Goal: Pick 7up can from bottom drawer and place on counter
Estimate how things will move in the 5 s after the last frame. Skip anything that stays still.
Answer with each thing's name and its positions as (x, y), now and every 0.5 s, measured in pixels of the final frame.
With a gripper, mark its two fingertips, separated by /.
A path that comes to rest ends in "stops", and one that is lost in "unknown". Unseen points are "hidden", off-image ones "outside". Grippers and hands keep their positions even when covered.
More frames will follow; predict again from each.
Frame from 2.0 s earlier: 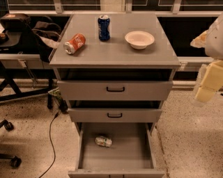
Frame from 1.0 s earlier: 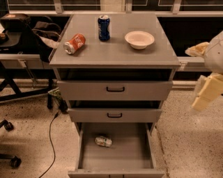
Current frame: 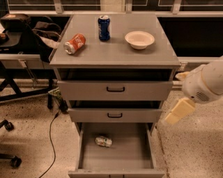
robot gripper: (166, 123)/(176, 76) (161, 126)/(172, 80) (158, 129)/(170, 83) (150, 133)/(164, 90) (143, 136)/(160, 96) (137, 137)/(157, 101) (136, 138)/(156, 101) (132, 140)/(152, 106) (130, 141)/(149, 111) (129, 143)/(147, 112) (129, 144)/(145, 114)

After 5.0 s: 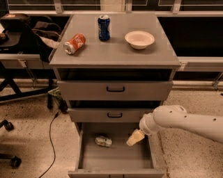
robot gripper: (129, 144)/(145, 114) (127, 146)/(140, 118) (125, 149)/(137, 122) (125, 150)/(137, 124) (124, 152)/(136, 126) (123, 154)/(136, 128) (122, 154)/(136, 129) (122, 155)/(135, 131) (122, 155)/(134, 132) (118, 155)/(133, 132) (114, 155)/(131, 133)

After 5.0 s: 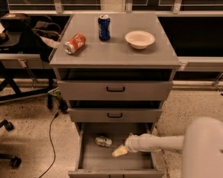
robot gripper: (114, 155)/(131, 133) (113, 155)/(130, 133) (113, 155)/(130, 133) (110, 155)/(127, 133) (107, 154)/(125, 133) (105, 153)/(122, 132) (104, 153)/(121, 132) (103, 154)/(118, 132) (102, 153)/(118, 132) (102, 151)/(118, 131) (101, 151)/(118, 131)

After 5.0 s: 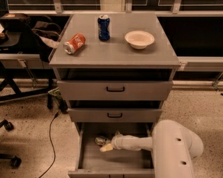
robot gripper: (101, 151)/(118, 131) (99, 150)/(115, 132) (98, 149)/(112, 132) (98, 149)/(112, 133) (98, 150)/(112, 134) (99, 149)/(111, 135) (101, 147)/(108, 137) (102, 144)/(106, 138) (102, 144)/(106, 139) (102, 144)/(106, 138) (102, 143)/(107, 137)

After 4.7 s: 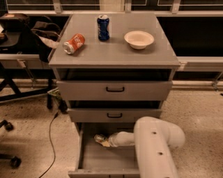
silver and green 7up can: (102, 140) (102, 139) (103, 138) (104, 137) (105, 136) (105, 135) (105, 133) (106, 131) (106, 130) (106, 127) (105, 123)
robot gripper: (102, 143)/(106, 137) (102, 142)/(107, 137) (103, 142)/(109, 136) (104, 141)/(112, 134) (105, 141)/(112, 133) (104, 140)/(112, 132) (105, 138)/(113, 129) (105, 137)/(114, 127) (105, 136)/(114, 126) (105, 134)/(114, 123) (105, 130)/(114, 119)

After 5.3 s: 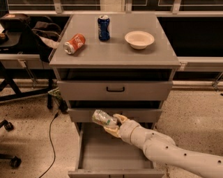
silver and green 7up can: (105, 119) (104, 109) (103, 102) (104, 96) (107, 87) (110, 79) (110, 71) (107, 66) (106, 60) (106, 52) (103, 44)
robot gripper: (104, 127)/(114, 115) (103, 117)/(113, 105) (102, 110)/(113, 98) (103, 104)/(114, 92) (106, 96)/(118, 84) (108, 89)/(122, 77) (108, 81)/(122, 68) (105, 77)/(119, 63) (104, 71)/(119, 57) (104, 64)/(119, 49) (103, 56)/(117, 41)

